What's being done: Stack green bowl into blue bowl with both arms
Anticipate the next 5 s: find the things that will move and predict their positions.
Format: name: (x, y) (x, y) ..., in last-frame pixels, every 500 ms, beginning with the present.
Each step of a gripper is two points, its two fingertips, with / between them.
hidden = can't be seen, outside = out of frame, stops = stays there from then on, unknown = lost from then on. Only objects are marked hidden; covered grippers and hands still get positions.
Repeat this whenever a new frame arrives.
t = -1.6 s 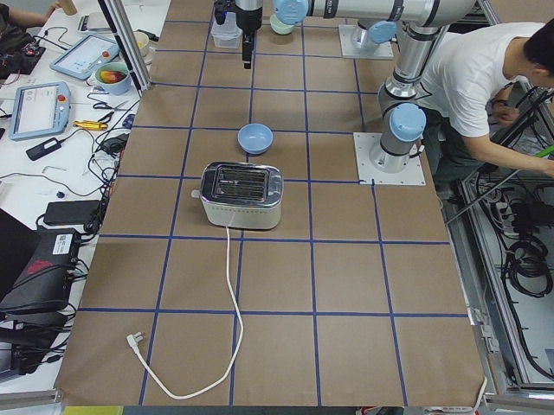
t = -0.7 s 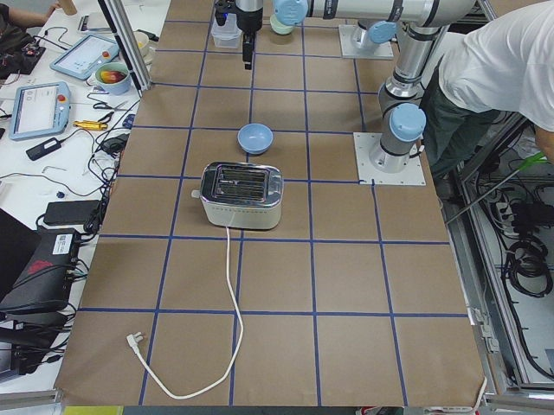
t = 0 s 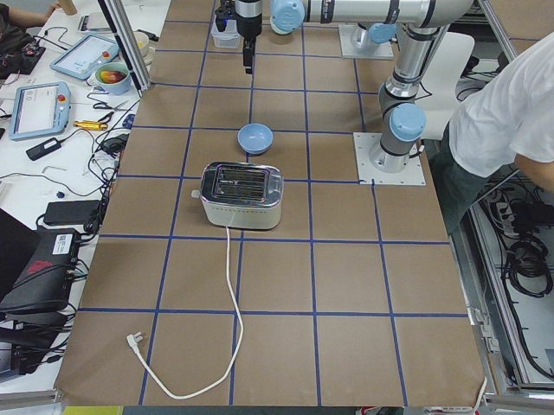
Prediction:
blue bowl: (255, 138) (255, 138) (255, 138) (255, 137) (254, 120) (252, 104) (253, 91) (257, 86) (260, 82) stops
left gripper: (248, 73)/(248, 68) (249, 94)/(249, 89) (249, 115)/(250, 110) (249, 134)/(250, 129) (250, 115)/(250, 111) (250, 96)/(250, 93) (251, 82)/(251, 80) (253, 77)/(253, 74) (246, 74)/(246, 70) (235, 74)/(236, 69) (241, 70)/(242, 66)

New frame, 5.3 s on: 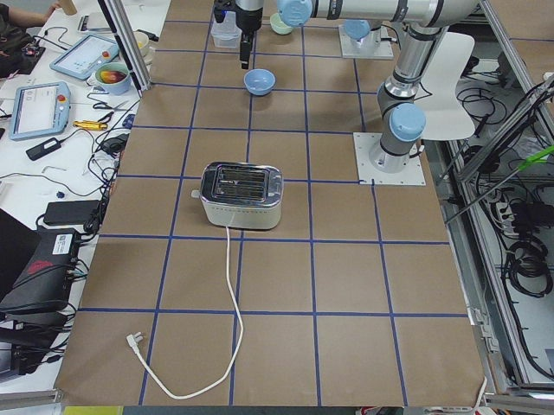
green bowl: (283, 22) (282, 22) (281, 21) (280, 19) (270, 10) (264, 18) (261, 38) (258, 59) (258, 70) (259, 75) (260, 77)
right gripper: (283, 16)/(283, 10) (282, 14)/(282, 10) (282, 13)/(282, 10) (281, 12)/(281, 10) outside outside outside (258, 57)/(258, 54) (256, 56)/(256, 52) (253, 54)/(253, 50) (250, 43)/(250, 38)

